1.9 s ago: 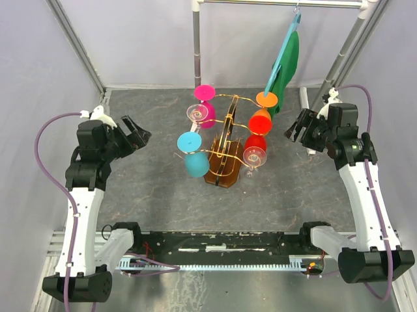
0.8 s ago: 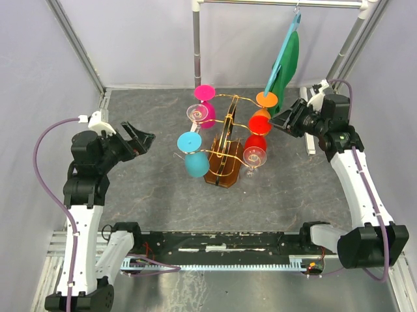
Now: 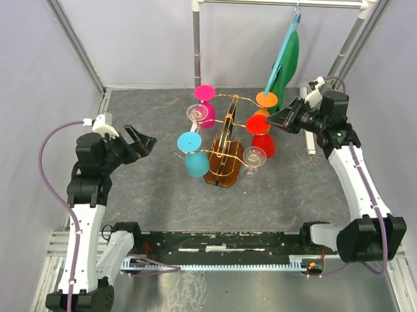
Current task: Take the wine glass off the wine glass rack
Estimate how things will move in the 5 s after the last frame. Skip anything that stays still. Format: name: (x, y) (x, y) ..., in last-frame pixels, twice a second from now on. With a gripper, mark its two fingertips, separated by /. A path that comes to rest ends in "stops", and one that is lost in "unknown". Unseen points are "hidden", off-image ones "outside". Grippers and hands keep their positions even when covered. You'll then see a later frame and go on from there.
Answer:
red wine glass: (261, 136) (262, 136) (267, 139) (257, 137) (260, 129) (288, 137) (327, 151) (366, 166) (374, 173) (371, 176) (373, 181)
robot's left gripper: (137, 146)/(155, 139) (137, 146)/(155, 139) (138, 146)/(156, 139) (140, 148)/(157, 141) (141, 148)/(158, 141) (141, 150)/(158, 143) (141, 154)/(158, 147) (141, 156)/(159, 149) (144, 158)/(160, 152) (147, 163)/(163, 158) (147, 164)/(163, 159)
robot's right gripper: (267, 120)/(267, 120) (264, 120)/(264, 120) (271, 124)/(271, 124) (262, 124)/(262, 124) (266, 113)/(266, 113) (290, 121)/(290, 121) (326, 150)/(326, 150) (346, 162)/(346, 162) (350, 163)/(350, 163) (344, 171)/(344, 171) (344, 174)/(344, 174)

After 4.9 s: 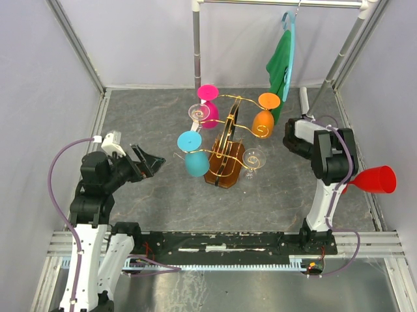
red wine glass: (370, 180) (380, 180) (331, 148) (281, 112) (225, 70) (189, 112) (177, 122) (170, 125) (168, 126) (159, 116) (142, 103)
robot's left gripper: (147, 164)/(164, 159) (143, 165)/(160, 159) (152, 152)/(163, 143) (150, 126)/(159, 114) (155, 121)/(163, 104) (157, 115)/(164, 97) (158, 116)/(167, 100) (160, 115)/(168, 99) (163, 116)/(171, 102) (157, 109)/(168, 97) (118, 87)/(137, 74)
robot's right gripper: (343, 177)/(343, 177) (355, 158)/(355, 158) (327, 153)/(327, 153) (288, 113)/(288, 113) (222, 65)/(222, 65) (186, 137)/(186, 137) (176, 152)/(176, 152) (174, 155)/(174, 155) (169, 157)/(169, 157) (173, 169)/(170, 137) (211, 156)/(220, 122)

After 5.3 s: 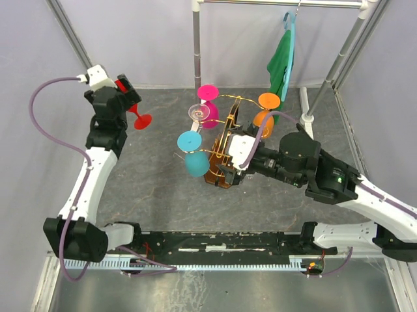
red wine glass: (130, 101) (108, 112) (97, 114) (101, 116) (102, 117) (103, 118) hidden (103, 118) stops
robot's left gripper: (109, 96)/(130, 86) (100, 105)/(118, 95) (86, 107)/(101, 96) (90, 111)/(106, 99) (91, 111)/(108, 100) (89, 118)/(107, 106) (83, 126)/(101, 109) (88, 134)/(108, 118) (103, 124)/(123, 111) (111, 127)/(131, 115) (112, 128)/(132, 116)
robot's right gripper: (216, 161)/(226, 130) (221, 165)/(231, 136) (223, 153)/(236, 127) (223, 148)/(236, 123) (224, 147)/(237, 123) (223, 147)/(238, 124) (248, 110)/(264, 106) (262, 116)/(277, 117) (282, 116)/(287, 119) (277, 105)/(281, 108) (275, 97)/(278, 101)

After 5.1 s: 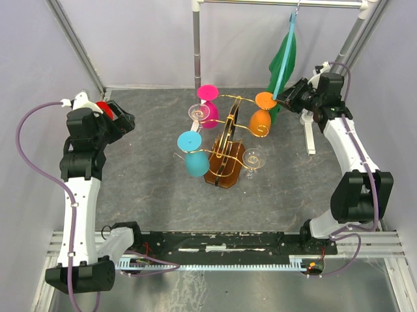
orange wine glass: (262, 114) (270, 113) (271, 116) (263, 114) (268, 110) (283, 120) (297, 133) (300, 129) (242, 100) (188, 109) (170, 118)
robot's left gripper: (112, 128)/(132, 116) (114, 129)/(134, 118) (115, 131)/(135, 119) (118, 133)/(137, 122) (118, 133)/(137, 122) (117, 134)/(137, 123) (123, 136)/(142, 126) (134, 134)/(150, 124) (146, 118)/(154, 106) (154, 106)/(156, 91) (160, 107)/(161, 93)
robot's right gripper: (275, 98)/(276, 99) (276, 95)/(276, 95) (279, 99)/(279, 99) (274, 96)/(274, 96) (275, 91)/(275, 91) (292, 96)/(292, 96) (303, 130)/(303, 130) (299, 125)/(299, 125) (231, 98)/(231, 98) (182, 128)/(182, 128) (171, 144)/(171, 144)

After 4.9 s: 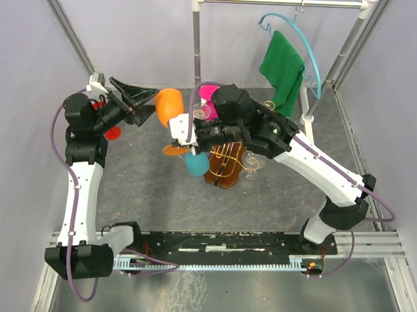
orange wine glass: (171, 119) (168, 119) (174, 124) (173, 126) (163, 115) (148, 97) (151, 101) (154, 99) (152, 93) (149, 89) (150, 90)
robot's left gripper: (157, 106)/(158, 91) (165, 111)/(167, 96) (170, 116)/(171, 102) (172, 116)/(174, 103) (167, 108)/(171, 99) (128, 74)/(138, 64) (138, 86)/(156, 81) (138, 90)/(155, 84) (137, 86)/(151, 78) (137, 80)/(151, 73) (137, 86)/(153, 79)
robot's right gripper: (172, 144)/(172, 144) (170, 146)/(170, 146) (180, 155)/(180, 155) (179, 156)/(179, 156) (183, 166)/(173, 137) (216, 157)/(220, 123) (218, 165)/(224, 132) (229, 168)/(236, 136) (233, 167)/(242, 137) (234, 165)/(243, 136) (234, 164)/(244, 135)

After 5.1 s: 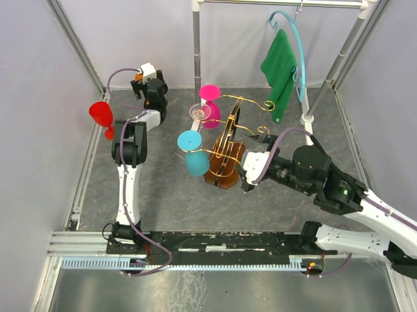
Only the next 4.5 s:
robot's left gripper: (136, 86)/(153, 79) (129, 80)/(147, 73) (121, 91)/(141, 82) (118, 99)/(135, 85) (125, 109)/(142, 96) (128, 109)/(145, 96) (129, 109)/(147, 96) (131, 110)/(148, 97) (132, 112)/(150, 100) (133, 113)/(151, 100)
robot's right gripper: (235, 164)/(244, 135) (238, 160)/(250, 132) (234, 126)/(253, 105) (223, 83)/(231, 82) (213, 88)/(222, 89) (218, 87)/(227, 89) (215, 89)/(224, 91) (213, 90)/(216, 91) (215, 90)/(215, 90) (220, 89)/(220, 89)

